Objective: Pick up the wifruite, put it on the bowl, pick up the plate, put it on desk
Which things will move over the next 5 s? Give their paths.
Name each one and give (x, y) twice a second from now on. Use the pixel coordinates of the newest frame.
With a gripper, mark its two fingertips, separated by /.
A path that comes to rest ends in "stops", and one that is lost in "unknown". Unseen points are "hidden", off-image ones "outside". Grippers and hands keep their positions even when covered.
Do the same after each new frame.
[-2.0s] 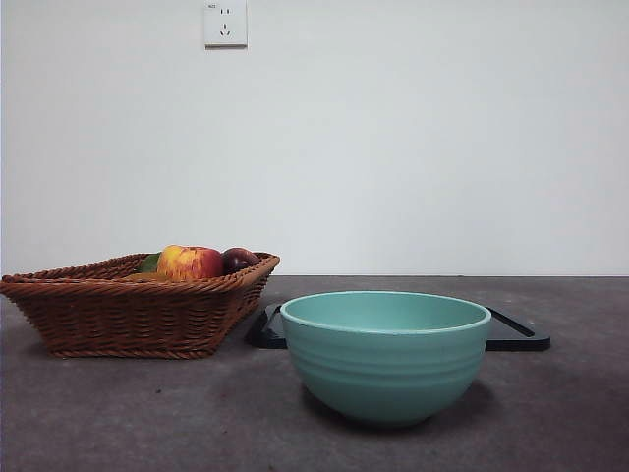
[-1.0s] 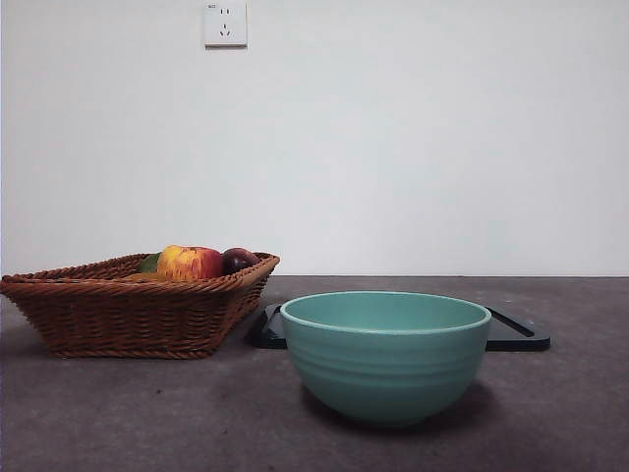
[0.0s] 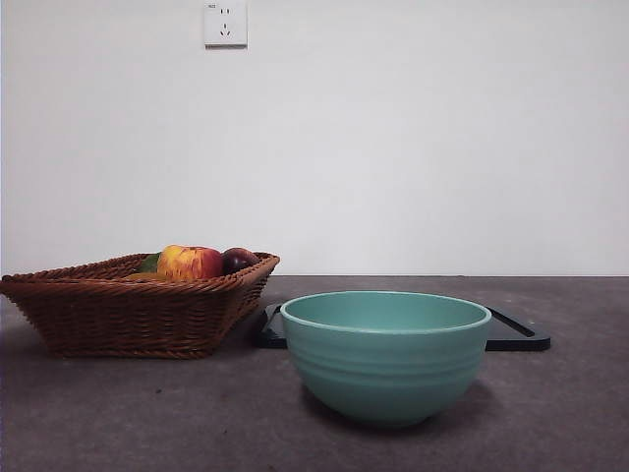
brown kiwi fruit: (144, 294) (144, 294) (144, 294) (144, 294) (144, 294) (144, 294) (144, 294) (155, 257) (278, 140) (372, 290) (384, 343)
left gripper: outside outside outside outside (89, 187)/(165, 167) (106, 277)/(181, 275) (117, 289)/(171, 290) (133, 240)/(186, 248) (245, 128)/(317, 122) (343, 273)/(419, 280) (351, 328)/(424, 335)

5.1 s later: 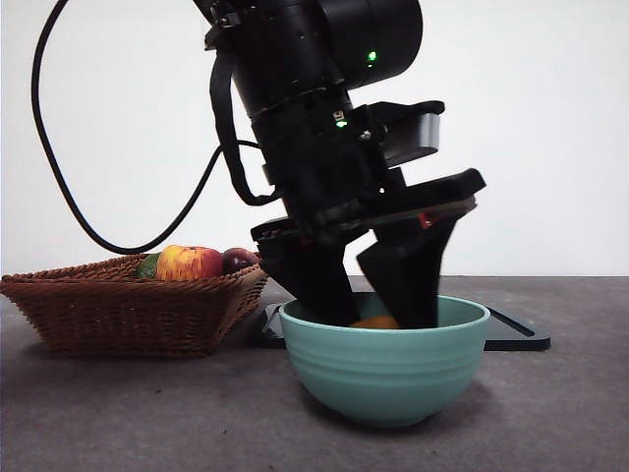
brown kiwi fruit: (386, 354) (389, 355) (389, 355) (389, 355) (389, 355) (389, 355) (389, 355) (390, 355) (392, 354) hidden (385, 271)
teal bowl: (385, 357) (385, 357) (385, 357) (385, 357) (385, 357) (385, 357) (385, 357) (387, 357) (384, 325) (371, 252) (381, 272)
left gripper: (353, 339)/(425, 346) (364, 252)/(439, 244) (222, 75)/(282, 42) (116, 72)/(151, 0) (94, 71)/(124, 0) stops
right gripper: outside outside outside outside (621, 28)/(627, 73) (546, 131)/(582, 169) (447, 257)/(505, 276) (440, 314)/(474, 313) (440, 292)/(453, 288) (425, 224)/(437, 224) (425, 251)/(435, 252)

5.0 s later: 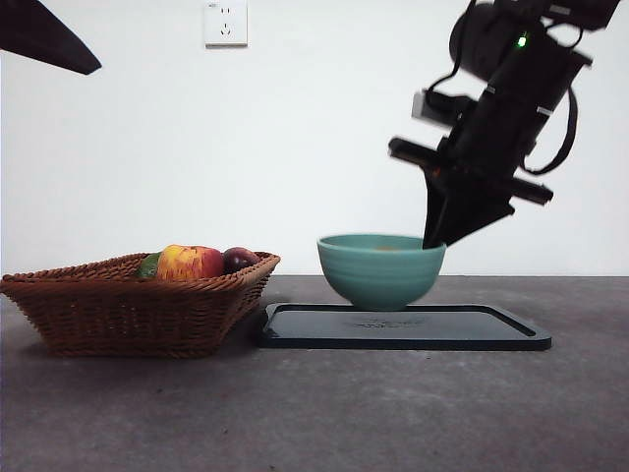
teal bowl: (381, 270) (380, 299) stops
left gripper: (95, 71)/(124, 0) (95, 71)/(124, 0) (95, 71)/(124, 0) (95, 71)/(124, 0) (95, 71)/(124, 0) (97, 70)/(126, 0) (172, 52)/(206, 2) (298, 108)/(342, 66) (350, 206)/(391, 190) (366, 258)/(406, 255) (369, 278)/(407, 279)
right gripper: (426, 250)/(434, 251) (418, 270)/(442, 272) (446, 115)/(473, 125) (528, 17)/(554, 40) (598, 26)/(618, 59) stops

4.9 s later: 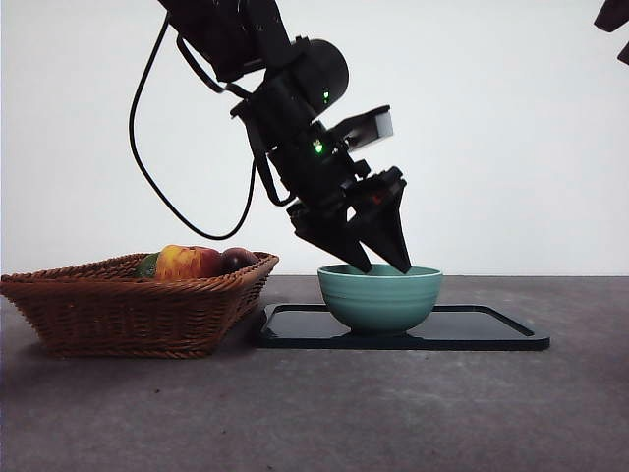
brown kiwi fruit: hidden hidden (386, 275) (352, 125) (212, 27) (150, 179) (150, 257) (152, 291) stops
left gripper: (369, 270)/(408, 271) (369, 297)/(405, 297) (372, 273)/(406, 276) (354, 134)/(393, 130) outside (125, 160)/(177, 162) (126, 244)/(175, 247) (122, 280)/(177, 281) (122, 218)/(180, 204) (125, 136)/(174, 94) (128, 91)/(162, 17)
right gripper: (599, 28)/(620, 60) (599, 28)/(620, 60) (599, 28)/(620, 60) (599, 29)/(620, 61) (593, 25)/(615, 58) (592, 24)/(613, 57) (592, 24)/(613, 57) (591, 24)/(613, 57) (590, 23)/(613, 57) (589, 23)/(611, 56) (582, 26)/(607, 59)

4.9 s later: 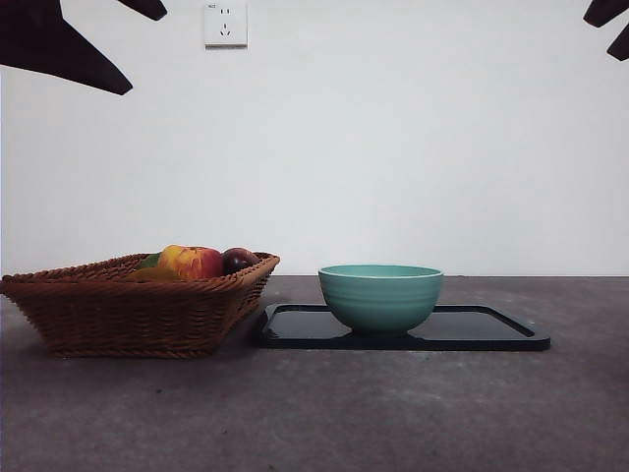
teal bowl: (380, 299) (380, 299) (380, 299) (380, 299) (383, 279) (395, 196) (404, 118) (394, 211) (382, 322) (383, 354) (385, 361)
right gripper: (589, 23)/(611, 56) (537, 49)/(575, 82) (480, 111)/(529, 139) (424, 239)/(467, 253) (421, 260)/(450, 270) (440, 176)/(459, 184) (458, 94)/(470, 101) (447, 180)/(461, 182) (435, 283)/(449, 280) (426, 312)/(460, 306) (425, 247)/(475, 248)

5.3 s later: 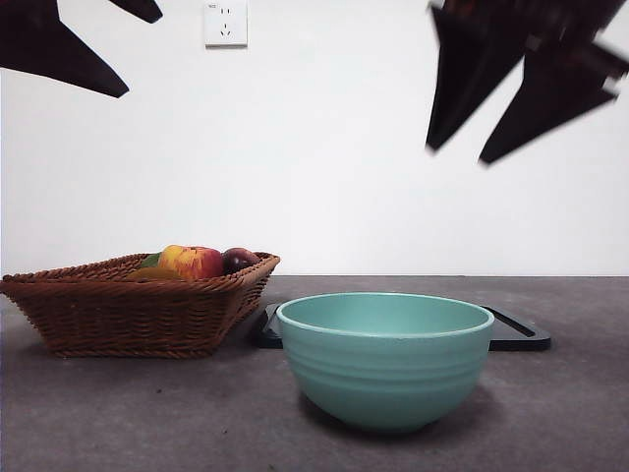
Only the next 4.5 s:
left gripper: (124, 94)/(158, 20) (125, 90)/(156, 25) (130, 77)/(148, 41) (136, 64)/(143, 54) outside outside outside outside outside outside
right gripper: (432, 148)/(485, 162) (486, 4)/(527, 38) (511, 0)/(531, 18) outside outside outside outside outside outside (615, 0)/(621, 2)

